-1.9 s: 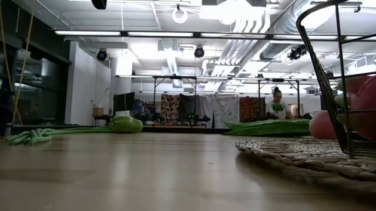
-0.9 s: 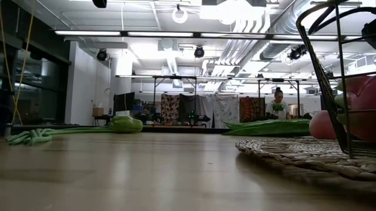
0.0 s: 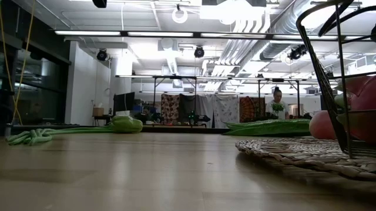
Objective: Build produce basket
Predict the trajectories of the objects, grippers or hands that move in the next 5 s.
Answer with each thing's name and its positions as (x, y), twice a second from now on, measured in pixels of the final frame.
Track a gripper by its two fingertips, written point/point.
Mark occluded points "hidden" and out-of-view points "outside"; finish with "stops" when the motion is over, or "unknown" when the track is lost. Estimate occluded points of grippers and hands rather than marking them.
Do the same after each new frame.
robot's left gripper: outside outside outside outside outside outside outside outside outside outside (129, 34)/(140, 27)
robot's right gripper: outside outside outside outside outside/(236, 15) outside/(233, 12) outside/(233, 12) outside/(233, 11) outside/(233, 4) outside outside

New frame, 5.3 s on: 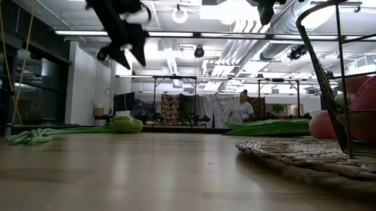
light green chayote: (126, 124) (126, 124) (128, 124) (130, 122) (138, 107) hidden hidden hidden hidden hidden hidden
robot's left gripper: (129, 67)/(142, 65) (118, 107)/(129, 108) (116, 119)/(126, 120) (119, 119)/(127, 120) (130, 104)/(136, 104) (152, 24)/(157, 15) outside outside stops

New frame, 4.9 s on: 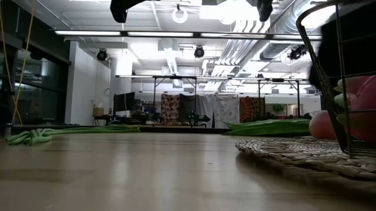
light green chayote: hidden (168, 1) (187, 0) (190, 0) (196, 2) (223, 8) (243, 13) hidden hidden hidden (354, 72)
robot's left gripper: outside (168, 6)/outside (187, 2)/outside (188, 3)/outside (186, 9)/outside outside outside outside outside stops
robot's right gripper: outside outside outside outside outside outside outside/(234, 2) outside outside outside outside

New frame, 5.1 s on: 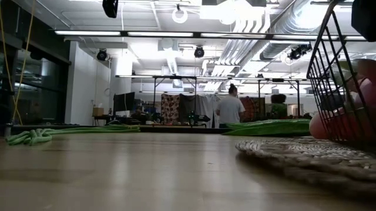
light green chayote: (354, 72) (351, 80) stops
corn in green husk: (275, 128) (275, 128) (275, 128) (275, 128) (275, 128) (275, 128) (275, 128) (275, 128) (275, 128) (276, 128) (272, 113)
robot's right gripper: outside outside outside (239, 2)/(239, 21) outside/(231, 7) outside/(231, 5) (254, 51)/(266, 59) (292, 106)/(302, 104) (297, 127)/(304, 122) (300, 134)/(306, 128) (295, 122)/(297, 120)

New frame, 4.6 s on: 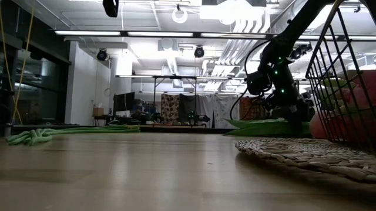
corn in green husk: (276, 128) (271, 110) (233, 36) (220, 20) (216, 13) hidden hidden hidden hidden hidden hidden
robot's left gripper: outside outside outside outside outside (152, 0)/outside (152, 2)/outside stops
robot's right gripper: (300, 134)/(305, 128) (290, 113)/(292, 112) (238, 53)/(241, 58) (217, 11)/(218, 19) (217, 10)/(218, 18) outside outside outside outside outside outside

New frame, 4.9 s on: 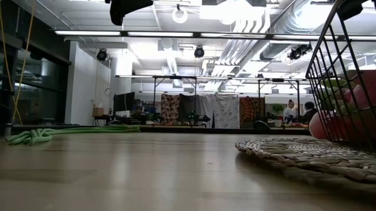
robot's left gripper: (151, 4)/outside (151, 4)/outside (151, 4)/outside (151, 4)/outside (151, 4)/outside (151, 3)/outside outside outside outside outside (96, 31)/(88, 14)
robot's right gripper: outside outside outside outside outside outside/(358, 5) outside/(256, 8) (229, 5)/(228, 26) stops

